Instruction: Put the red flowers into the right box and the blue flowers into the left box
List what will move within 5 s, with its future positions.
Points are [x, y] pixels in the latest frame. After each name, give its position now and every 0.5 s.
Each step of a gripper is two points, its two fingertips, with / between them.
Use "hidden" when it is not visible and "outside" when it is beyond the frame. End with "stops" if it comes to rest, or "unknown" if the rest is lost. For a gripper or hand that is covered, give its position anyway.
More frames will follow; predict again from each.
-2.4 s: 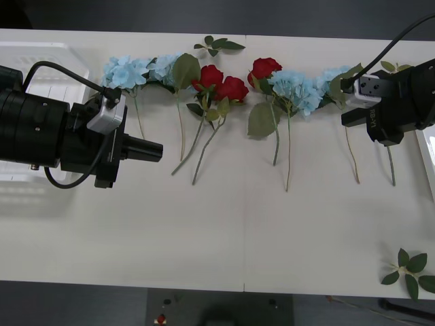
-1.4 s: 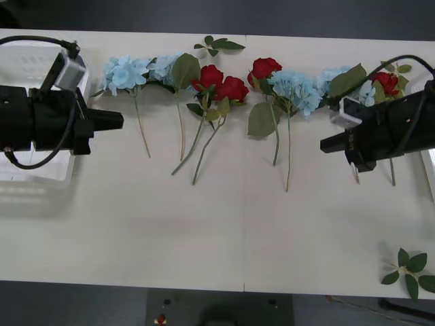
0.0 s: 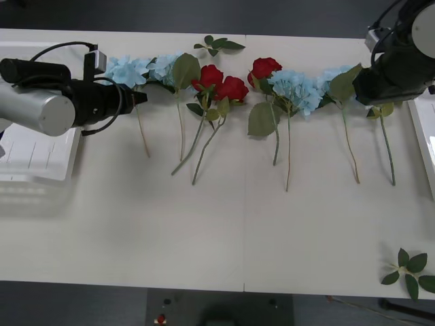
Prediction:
blue hydrangea: [129, 91] [129, 91] [129, 91] [129, 91] [129, 91] [132, 91] [137, 91] [137, 79] [101, 52] [33, 34] [1, 33]
red rose: [384, 111] [384, 111] [384, 111] [384, 111] [384, 111] [384, 111] [384, 111] [382, 111] [390, 104] hidden hidden
robot's left gripper: [144, 97]/[115, 102] [143, 108]/[112, 112] [152, 106]/[121, 110] [155, 117]/[124, 117] [151, 113]/[130, 112] [140, 112]/[140, 112] [140, 114]/[140, 114] [137, 106]/[137, 105] [99, 80]/[99, 80] [2, 63]/[2, 63] outside
robot's right gripper: [369, 101]/[369, 101] [416, 98]/[417, 98] [383, 107]/[406, 106] [398, 115]/outside [382, 125]/[422, 129] [377, 127]/[414, 131] [355, 128]/[389, 134] [364, 135]/[384, 139] [375, 132]/[376, 133] outside outside

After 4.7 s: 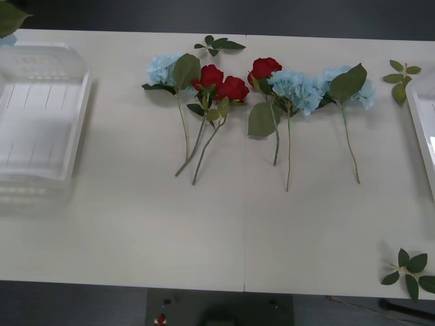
blue hydrangea: [2, 29] [2, 42] [3, 64] [11, 81] [28, 96] [31, 99] stops
blue hydrangea: [346, 101] [346, 101] [346, 101] [346, 101] [346, 101] [346, 101] [346, 101] [347, 102] [349, 102] [350, 103] [359, 70]
robot's left gripper: outside outside [2, 95]/[1, 95] [6, 102]/[5, 102] [21, 98]/outside [21, 112]/outside outside [79, 95]/[46, 102] [157, 95]/[125, 98] [174, 101]/[144, 100] [184, 106]/[156, 105]
robot's right gripper: outside outside outside outside [432, 102]/outside [362, 126]/[386, 122] [341, 128]/[361, 131] [339, 121]/[358, 125] [340, 128]/[345, 129] [344, 131]/[344, 131] [373, 84]/[373, 84]

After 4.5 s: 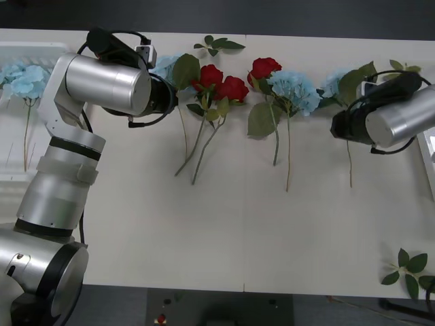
blue hydrangea: [174, 88] [174, 88] [174, 88] [174, 88] [174, 88] [183, 87] [171, 79] [110, 41] [19, 27] hidden hidden
blue hydrangea: [350, 103] [359, 70] [369, 37] [371, 26] [368, 30] [341, 29] [313, 33] [306, 33] [287, 35] [252, 33] [223, 33]
robot's left gripper: [174, 101]/[144, 100] [184, 106]/[156, 105] [197, 110]/[170, 106] [199, 114]/[172, 108] [190, 115]/[173, 112] [181, 113]/[181, 113] [160, 106]/[160, 106] [94, 67]/[94, 67] outside outside outside
robot's right gripper: [344, 131]/[344, 131] [373, 84]/[373, 84] [369, 64]/[369, 64] [373, 40]/[373, 40] [369, 65]/[369, 65] [338, 64]/[338, 64] [311, 67]/[311, 67] [302, 68]/[302, 67] [293, 71]/[293, 71] [246, 70]/[247, 70] [222, 65]/[222, 65]

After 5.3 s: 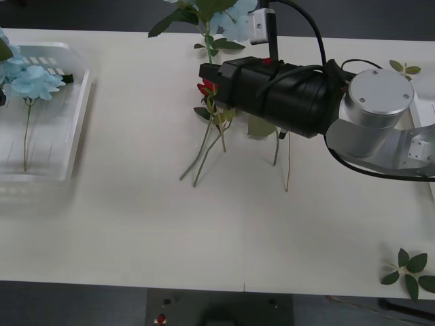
blue hydrangea: [3, 69] [9, 77] stops
blue hydrangea: [207, 33] [175, 44] [175, 44] [175, 44] [175, 44] [175, 44] [175, 44] [174, 44] [174, 45] [173, 46] [176, 42]
robot's left gripper: outside [6, 93]/outside outside [39, 75]/[21, 71] [100, 102]/[98, 85] [143, 135]/[147, 121] [191, 141]/[192, 132] [203, 144]/[203, 137] [210, 140]/[210, 138] [210, 138]/[210, 138] [209, 136]/[209, 136]
robot's right gripper: [201, 68]/[201, 68] [171, 92]/[172, 92] [171, 92]/[172, 92] [171, 92]/[172, 92] [172, 92]/[172, 92] [172, 92]/[172, 92] [172, 92]/[172, 92] [172, 92]/[172, 92] [172, 92]/[172, 92] [169, 93]/[174, 91] [154, 97]/[187, 88]

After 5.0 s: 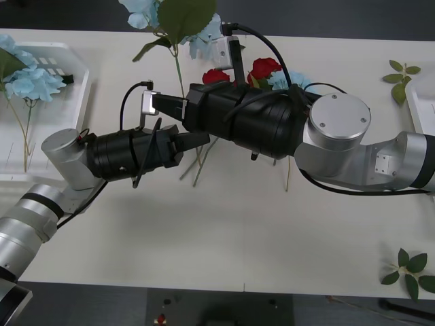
blue hydrangea: [176, 42] [109, 27] [19, 27] hidden hidden hidden hidden hidden hidden hidden hidden
blue hydrangea: [287, 112] [287, 112] [287, 112] [287, 112] [287, 112] [287, 112] [287, 112] [288, 112] [289, 113] [290, 113] [290, 92]
robot's left gripper: [209, 136]/[209, 136] [156, 104]/[156, 104] [67, 100]/[67, 100] outside outside outside outside outside [8, 101]/outside [15, 103]/outside outside
robot's right gripper: [154, 97]/[187, 88] [184, 88]/[214, 79] [275, 72]/[282, 71] [342, 100]/[361, 100] [305, 113]/[335, 114] [304, 108]/[335, 115] [283, 126]/[312, 133] [283, 133]/[311, 139] [280, 131]/[308, 138] [286, 138]/[294, 140] [287, 139]/[287, 139]

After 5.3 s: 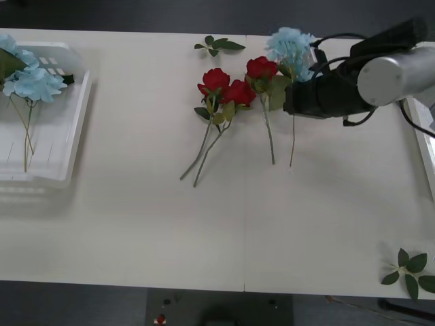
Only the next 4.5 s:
blue hydrangea: [290, 77] [316, 17] [281, 17] [220, 19] [175, 27] [172, 30] [175, 30] [178, 30] [178, 34] [177, 36]
robot's left gripper: outside [7, 58]/[13, 58] [125, 54]/[121, 47] [161, 51]/[168, 48] [189, 77]/[192, 73] [167, 113]/[170, 100] [188, 120]/[188, 109] [209, 119]/[208, 107] [211, 111]/[210, 109] [210, 110]/[210, 110]
robot's right gripper: [285, 109]/[285, 109] [316, 35]/[317, 35] [296, 30]/[296, 30] [221, 33]/[221, 32] [173, 56]/[173, 56] [174, 52]/[174, 52] [174, 56]/[174, 56] [181, 54]/[181, 54] [184, 56]/[184, 56] [183, 60]/[183, 60]

